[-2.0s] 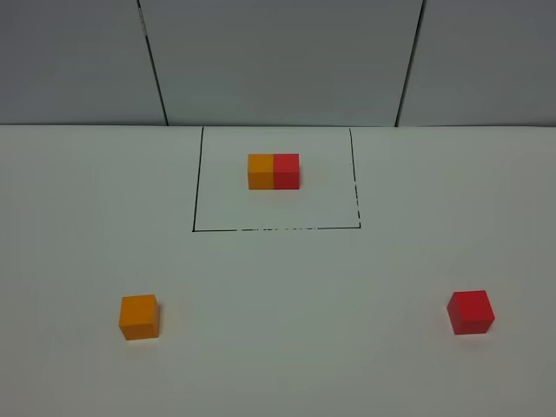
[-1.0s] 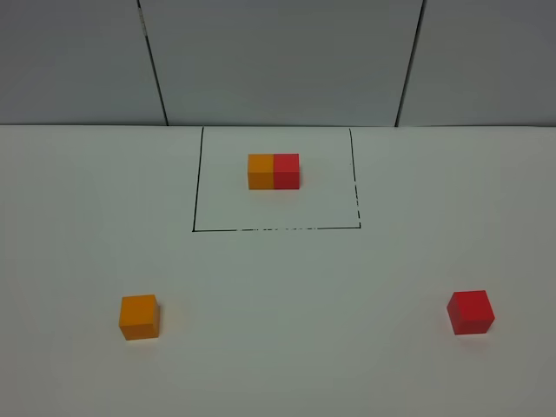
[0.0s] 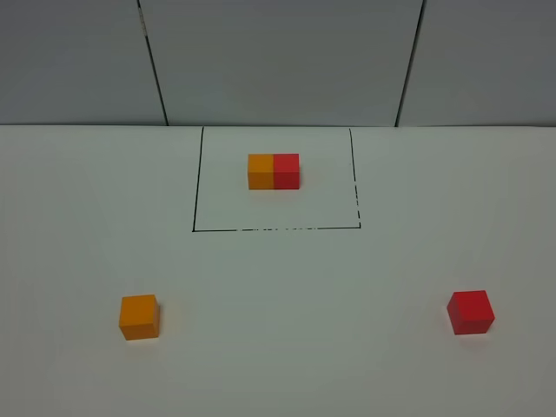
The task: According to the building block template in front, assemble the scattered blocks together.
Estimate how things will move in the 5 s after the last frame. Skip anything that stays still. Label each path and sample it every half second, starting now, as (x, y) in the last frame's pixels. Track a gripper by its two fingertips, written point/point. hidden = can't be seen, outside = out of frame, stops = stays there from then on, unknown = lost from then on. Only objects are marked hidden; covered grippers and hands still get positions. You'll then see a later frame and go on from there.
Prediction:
left gripper: outside outside outside outside (0, 311)/(36, 305) (2, 317)/(72, 311) (41, 305)/(120, 296) (80, 318)/(154, 310) (85, 315)/(157, 309) (84, 313)/(154, 308) (94, 323)/(162, 316)

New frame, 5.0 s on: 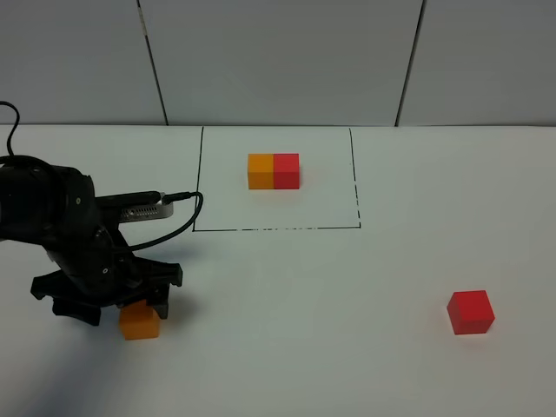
orange cube: (139, 317) (139, 317) (139, 317) (139, 315) (141, 291) (184, 258) (218, 268) (232, 285) (237, 293) (244, 292) (245, 290)
left gripper: (95, 324)/(163, 317) (104, 335)/(169, 329) (107, 335)/(162, 331) (120, 327)/(160, 326) (123, 291)/(154, 306) (175, 260)/(182, 284) (213, 265)/(206, 298) (227, 277)/(222, 307) (233, 283)/(228, 315) (241, 285)/(232, 319) (242, 282)/(236, 319)

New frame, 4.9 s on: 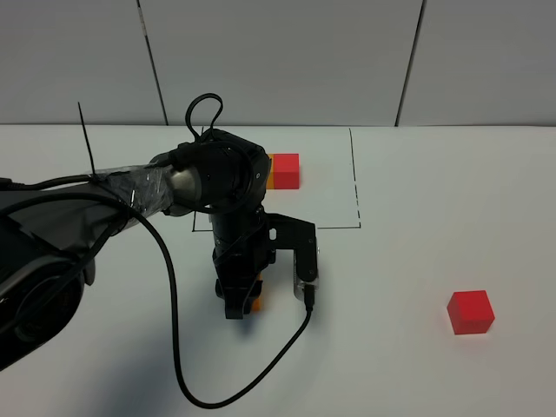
left gripper: (242, 284)/(235, 318) (243, 270)/(240, 320) (226, 224)/(214, 263) (210, 179)/(188, 206) outside outside outside outside outside outside outside

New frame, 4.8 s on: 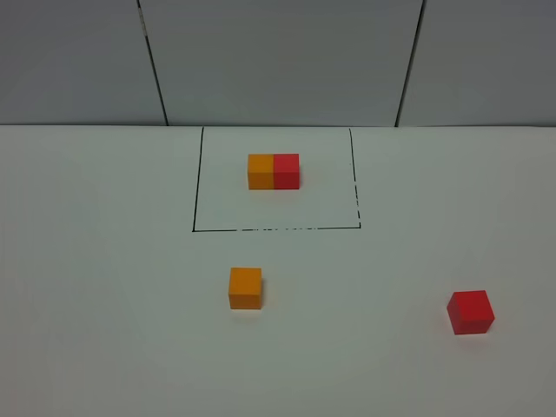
right gripper: outside outside outside outside outside outside (527, 324)/(554, 321) (464, 303)/(549, 294) (444, 301)/(528, 294) (438, 318)/(519, 311) (436, 327)/(514, 320)

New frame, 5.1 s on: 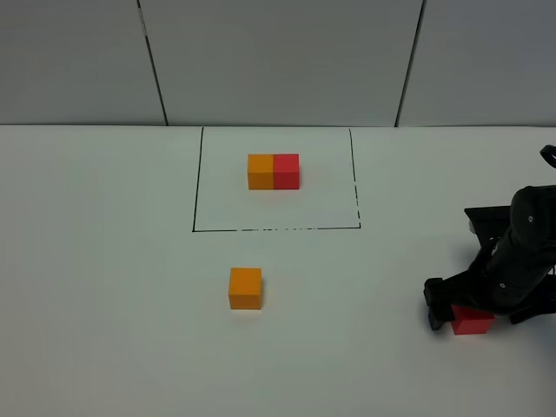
red cube: (471, 312) (480, 314) (426, 302) (372, 290) (337, 286) (311, 287) (291, 288) (285, 292) stops
right gripper: (435, 328)/(513, 321) (460, 330)/(502, 325) (415, 328)/(441, 307) (371, 326)/(380, 290) (338, 325)/(341, 283) (311, 323)/(313, 282) (289, 322)/(292, 282) (283, 327)/(286, 286) stops

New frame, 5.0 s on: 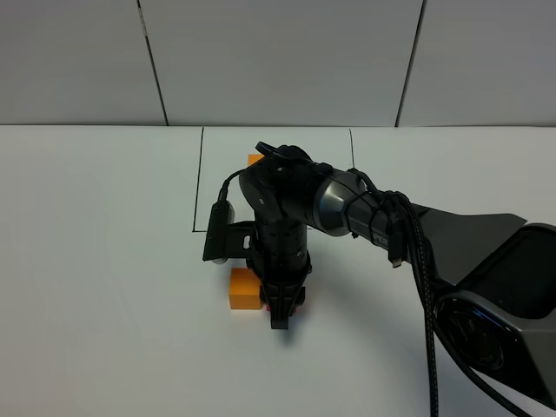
right gripper: (280, 328)/(282, 286) (280, 328)/(282, 286) (280, 328)/(282, 286) (278, 328)/(280, 285) (278, 325)/(279, 281) (287, 280)/(281, 240) (296, 235)/(282, 199) (309, 188)/(297, 155) (466, 182)/(501, 162) outside outside

